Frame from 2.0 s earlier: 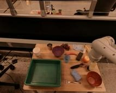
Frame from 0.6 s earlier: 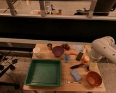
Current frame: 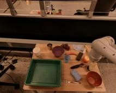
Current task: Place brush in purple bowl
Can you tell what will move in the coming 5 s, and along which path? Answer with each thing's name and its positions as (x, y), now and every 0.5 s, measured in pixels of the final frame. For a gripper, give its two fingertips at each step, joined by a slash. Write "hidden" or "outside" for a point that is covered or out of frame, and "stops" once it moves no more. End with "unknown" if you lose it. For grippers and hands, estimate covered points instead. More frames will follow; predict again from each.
robot's right gripper: (91, 68)/(88, 55) (91, 68)/(88, 55) (91, 68)/(88, 55) (91, 68)/(88, 55) (90, 68)/(87, 55) (88, 65)/(86, 53) (86, 65)/(84, 54) (85, 66)/(82, 55) (84, 68)/(82, 57) (84, 69)/(81, 58) (84, 69)/(81, 59)

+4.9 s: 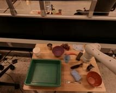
black-handled dish brush: (82, 67) (82, 67) (82, 67) (82, 67) (83, 67) (83, 67) (84, 67) (85, 64) (85, 60) (79, 54) (74, 50)
robot's right gripper: (84, 69)/(81, 59) (84, 69)/(81, 59) (84, 70)/(81, 60) (84, 70)/(81, 60) (84, 69)/(81, 62) (83, 67)/(82, 65) (84, 66)/(83, 64) (86, 63)/(85, 61) (87, 58)/(86, 55) (78, 53)/(76, 50) (73, 47)/(72, 45)

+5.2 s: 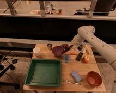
black-handled dish brush: (73, 48) (73, 48) (69, 48) (65, 47) (61, 47) (58, 48) (58, 48) (57, 49) (57, 49) stops
robot's right gripper: (73, 47)/(71, 45) (73, 47)/(72, 45) (67, 46)/(65, 44) (64, 45)/(62, 43) (61, 46)/(60, 44) (57, 47)/(56, 45) (56, 48)/(54, 46) (57, 48)/(55, 46) (56, 49)/(55, 47) (57, 49)/(55, 48) (57, 50)/(55, 48)

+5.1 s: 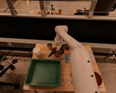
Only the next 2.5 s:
robot's right gripper: (56, 50)/(55, 48) (55, 50)/(54, 48) (55, 50)/(54, 48) (57, 52)/(52, 46) (58, 52)/(52, 45) (58, 52)/(52, 45)

